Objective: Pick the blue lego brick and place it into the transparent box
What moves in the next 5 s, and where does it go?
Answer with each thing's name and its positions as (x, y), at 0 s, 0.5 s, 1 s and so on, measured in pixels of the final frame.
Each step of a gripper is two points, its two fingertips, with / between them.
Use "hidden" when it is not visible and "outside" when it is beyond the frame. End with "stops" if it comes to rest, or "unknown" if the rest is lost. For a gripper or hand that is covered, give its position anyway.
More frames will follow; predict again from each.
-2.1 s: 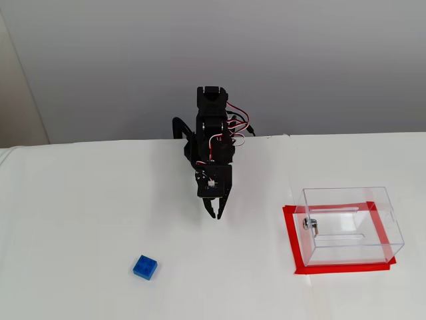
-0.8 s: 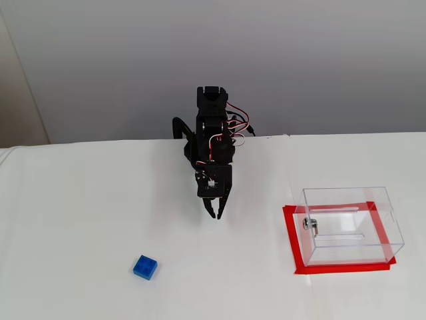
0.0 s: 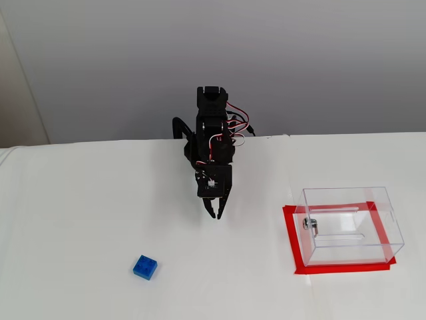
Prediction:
black robot gripper: (214, 218)/(219, 219) (214, 218)/(219, 219) (214, 218)/(219, 219) (214, 218)/(219, 219) (214, 218)/(219, 219) (215, 218)/(219, 219) (216, 218)/(220, 218) (217, 217)/(221, 218) (218, 205)/(223, 206) (198, 201)/(202, 203) (176, 206)/(186, 211)

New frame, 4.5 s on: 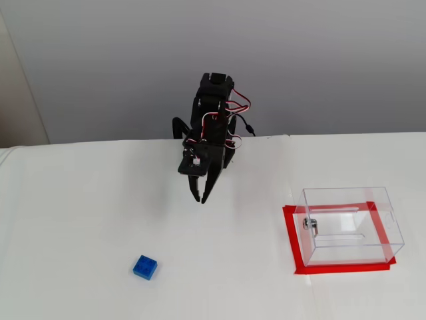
black robot gripper: (198, 201)/(202, 203) (176, 206)/(186, 211) (153, 211)/(169, 219) (130, 216)/(152, 227) (125, 225)/(148, 235) (130, 243)/(154, 252) (132, 255)/(156, 265) (133, 261)/(158, 270) (136, 268)/(158, 277) (140, 269)/(158, 277) (142, 270)/(161, 278)

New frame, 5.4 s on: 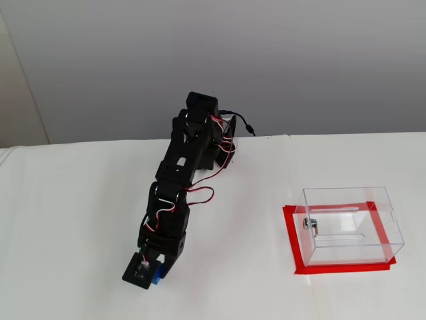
blue lego brick: (152, 272) (154, 250) (178, 210) (237, 203) (296, 195) (355, 188) (360, 190) (358, 196) (354, 206) (344, 231) (352, 235)
black robot gripper: (143, 271)/(162, 279) (143, 248)/(166, 256) (164, 214)/(191, 217) (225, 209)/(247, 205) (286, 205)/(303, 193) (347, 200)/(359, 181) (353, 202)/(364, 183) (351, 208)/(362, 190) (348, 213)/(361, 194) (342, 219)/(361, 199) (345, 217)/(360, 201)

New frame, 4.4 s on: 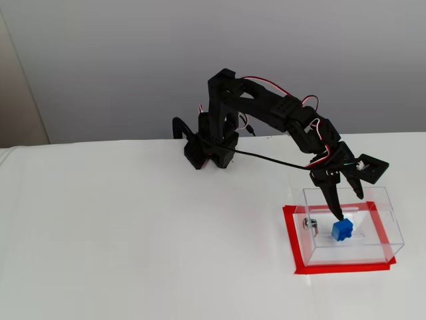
blue lego brick: (342, 230) (350, 234) (359, 238) (363, 240) stops
black robot gripper: (341, 219)/(361, 199) (344, 218)/(360, 200) (347, 216)/(359, 202) (351, 201)/(355, 199) (306, 200)/(310, 199) (234, 199)/(240, 199) (220, 203)/(224, 204) (214, 210)/(219, 212) (215, 218)/(220, 219) stops

